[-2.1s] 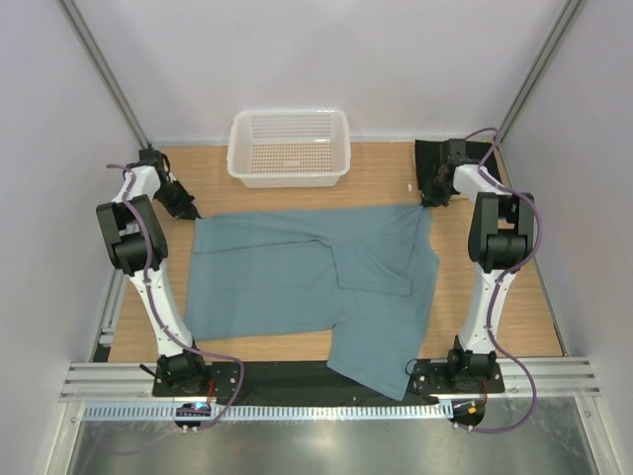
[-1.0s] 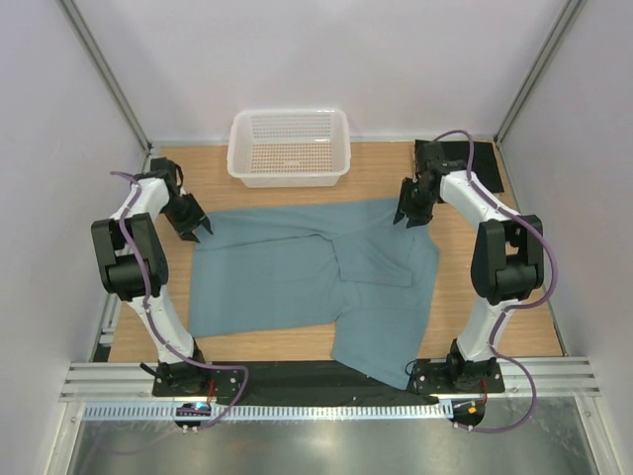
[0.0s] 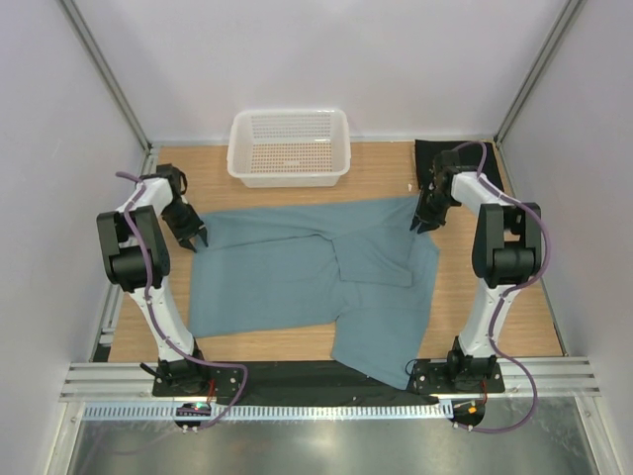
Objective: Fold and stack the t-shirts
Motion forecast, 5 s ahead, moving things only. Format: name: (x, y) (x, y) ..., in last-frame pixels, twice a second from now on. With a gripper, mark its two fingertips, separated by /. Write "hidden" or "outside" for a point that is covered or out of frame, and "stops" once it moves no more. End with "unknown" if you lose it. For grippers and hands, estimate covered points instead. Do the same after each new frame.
robot's left gripper: (197, 250)/(206, 245) (198, 253)/(205, 249) (197, 254)/(204, 250) (197, 254)/(203, 251) (195, 249)/(208, 241) (218, 235)/(228, 228) (199, 243)/(210, 237) (192, 250)/(203, 245) (195, 258)/(205, 254) (193, 261)/(207, 253) (208, 257)/(220, 246)
robot's right gripper: (411, 229)/(418, 232) (410, 226)/(415, 228) (413, 227)/(413, 227) (421, 228)/(421, 228) (417, 228)/(427, 232) (389, 233)/(401, 236) (385, 234)/(397, 238) (399, 248)/(413, 253) (403, 256)/(416, 262) (405, 270)/(418, 276) (398, 231)/(413, 237)

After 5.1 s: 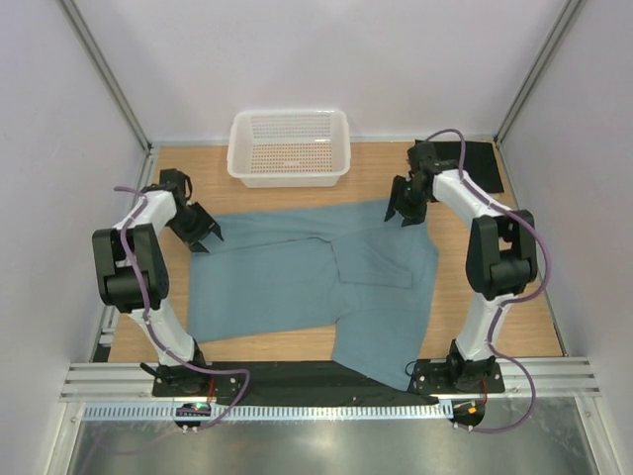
blue-gray t-shirt: (325, 277) (325, 277) (319, 269) (314, 260) (311, 256) (311, 256) (311, 256) (311, 256) (311, 256) (310, 260) (307, 268)
robot's left gripper: (209, 250)/(221, 239) (207, 255)/(220, 244) (197, 235)/(211, 224) (177, 258)/(191, 245) (177, 313)/(184, 299) (171, 322)/(178, 305) (179, 313)/(180, 310) (178, 312)/(178, 312) (178, 311)/(178, 311) (176, 313)/(176, 313) (168, 319)/(168, 319)
robot's right gripper: (387, 220)/(402, 225) (375, 214)/(391, 216) (362, 193)/(379, 196) (377, 209)/(409, 214) (370, 260)/(396, 267) (359, 263)/(384, 268) (366, 277)/(389, 281) (390, 334)/(405, 339) (384, 332)/(395, 339) (394, 335)/(394, 335) (411, 331)/(411, 331)

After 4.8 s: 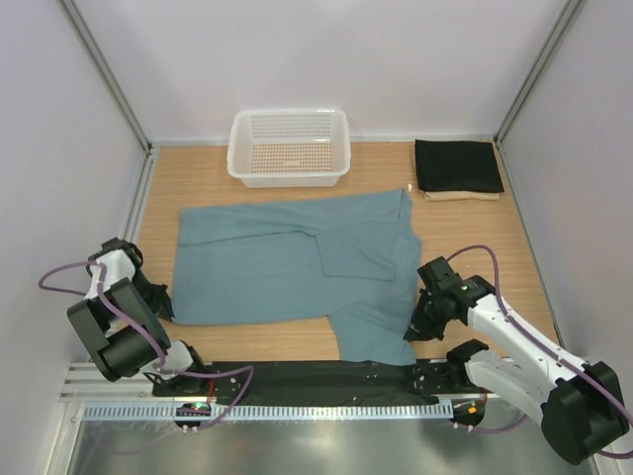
blue-gray t-shirt: (308, 267) (303, 255) (299, 240) (300, 236) (302, 235) (303, 235) (305, 235) (305, 235) (304, 236) (311, 240) (318, 242)
robot's left gripper: (170, 319)/(170, 319) (161, 292)/(161, 292) (170, 255)/(170, 255) (180, 242)/(180, 242) (183, 240)/(183, 240) (172, 241)/(185, 229) (195, 235)/(206, 226) (211, 254)/(218, 250) (199, 267)/(204, 263) (192, 282)/(195, 279) (189, 268)/(196, 262)
robot's right gripper: (407, 338)/(407, 338) (414, 268)/(414, 268) (400, 218)/(400, 218) (397, 212)/(397, 212) (398, 214)/(398, 214) (393, 209)/(400, 212) (403, 216)/(419, 222) (408, 252)/(422, 256) (413, 262)/(414, 262) (427, 263)/(427, 263) (413, 234)/(427, 239)

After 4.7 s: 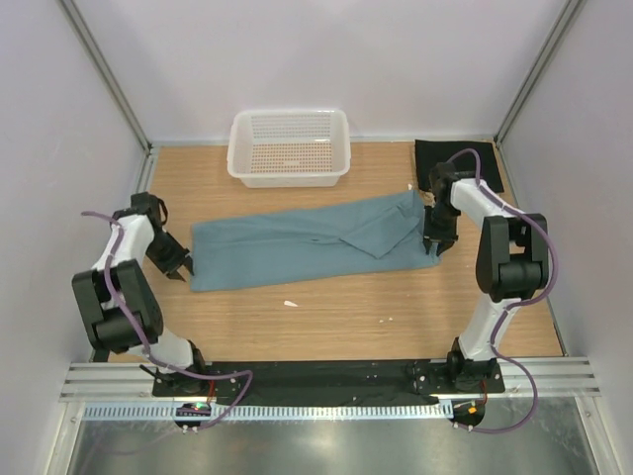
blue-gray t-shirt: (318, 242) (318, 242) (318, 242) (318, 242) (317, 245) (313, 251) (318, 265) (325, 270) stops
robot's left gripper: (185, 279)/(191, 274) (209, 269)/(216, 264) (213, 268)/(220, 263) (203, 256)/(220, 245) (226, 274)/(247, 267) (237, 303)/(259, 294) (276, 330)/(299, 323) (325, 320)/(352, 318) (265, 270)/(292, 267) (257, 297)/(285, 293) (270, 289)/(300, 289)
robot's right gripper: (428, 253)/(437, 254) (390, 238)/(401, 246) (381, 237)/(390, 245) (378, 233)/(395, 242) (362, 221)/(389, 235) (353, 214)/(381, 222) (349, 198)/(377, 204) (352, 197)/(381, 202) (340, 207)/(373, 211) (349, 199)/(381, 203) (347, 218)/(380, 224)

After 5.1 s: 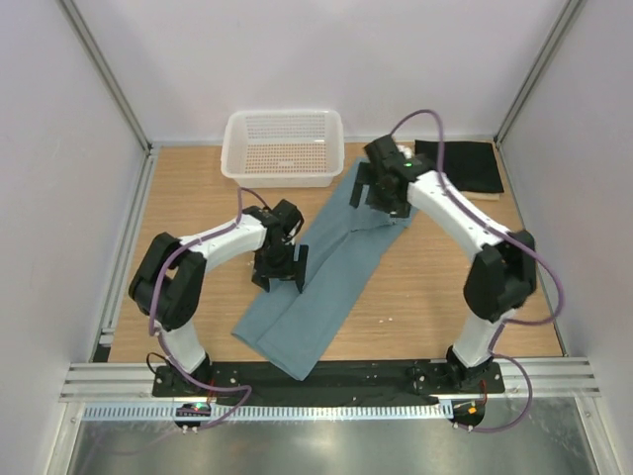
blue-gray t-shirt: (325, 270) (333, 280) (336, 291) stops
robot's left gripper: (271, 291)/(301, 291) (289, 330)/(319, 330) (311, 311)/(342, 309) (303, 306)/(334, 303) (294, 303)/(325, 298) (277, 285)/(304, 277) (270, 289)/(294, 279) (269, 288)/(293, 278) (265, 287)/(289, 277) stops
robot's right gripper: (359, 206)/(392, 215) (396, 213)/(422, 231) (384, 213)/(405, 232) (369, 201)/(386, 223) (352, 162)/(371, 180) (362, 204)/(384, 218) (368, 219)/(381, 227) (371, 224)/(375, 227) (372, 224)/(377, 228) (377, 220)/(380, 223) (375, 221)/(377, 222)

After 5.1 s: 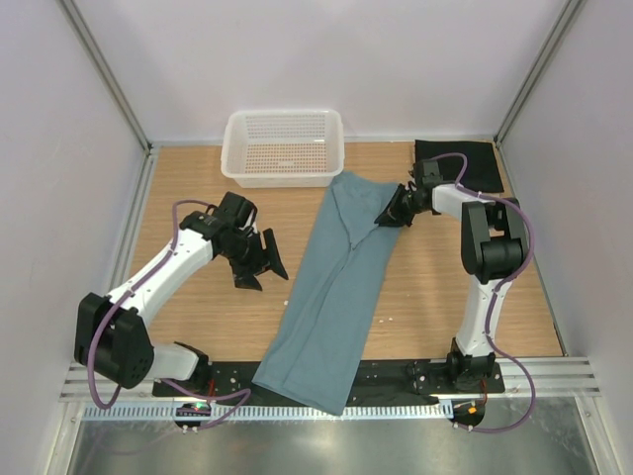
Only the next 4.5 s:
robot's left gripper: (263, 287)/(286, 276) (266, 287)/(288, 276) (271, 286)/(292, 274) (272, 291)/(294, 278) (326, 256)/(345, 248) (362, 256)/(378, 247) (368, 258)/(380, 249) (372, 251)/(374, 250) (367, 246)/(367, 246) (365, 244)/(366, 244)
robot's right gripper: (376, 223)/(378, 224) (377, 229)/(379, 230) (366, 212)/(368, 213) (375, 246)/(381, 249) (389, 189)/(394, 192) (377, 196)/(382, 200) (379, 205)/(384, 209) (378, 205)/(384, 209) (376, 201)/(380, 205) (375, 199)/(380, 203)

